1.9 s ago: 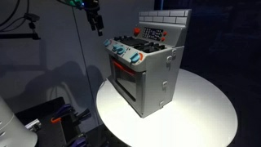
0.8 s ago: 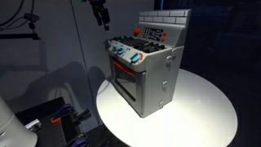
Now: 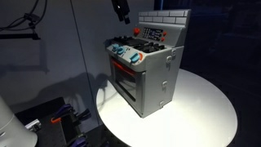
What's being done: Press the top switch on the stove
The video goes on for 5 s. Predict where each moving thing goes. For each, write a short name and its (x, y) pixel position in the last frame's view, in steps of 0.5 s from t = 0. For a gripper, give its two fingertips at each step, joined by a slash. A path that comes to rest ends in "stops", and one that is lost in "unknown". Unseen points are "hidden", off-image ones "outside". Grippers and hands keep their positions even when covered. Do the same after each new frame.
gripper: (128, 24)/(122, 21) (140, 28)/(134, 25) (147, 30)/(142, 27) (147, 30)/(142, 27) (152, 29)/(147, 26) (159, 32)/(154, 28) (163, 35)/(159, 31) (163, 36)/(160, 31) (164, 36)/(161, 31) (165, 38)/(162, 32) (166, 38)/(163, 33)

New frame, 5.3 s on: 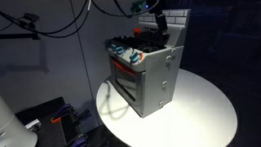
gripper: (165, 40)/(163, 34) (166, 40)/(163, 35) (166, 40)/(163, 35) (167, 40)/(164, 35) (168, 40)/(165, 34) (169, 40)/(165, 35) (167, 40)/(164, 35) (164, 42)/(161, 37) (159, 39)/(156, 35) (150, 32)/(146, 30) (138, 19)/(131, 20)

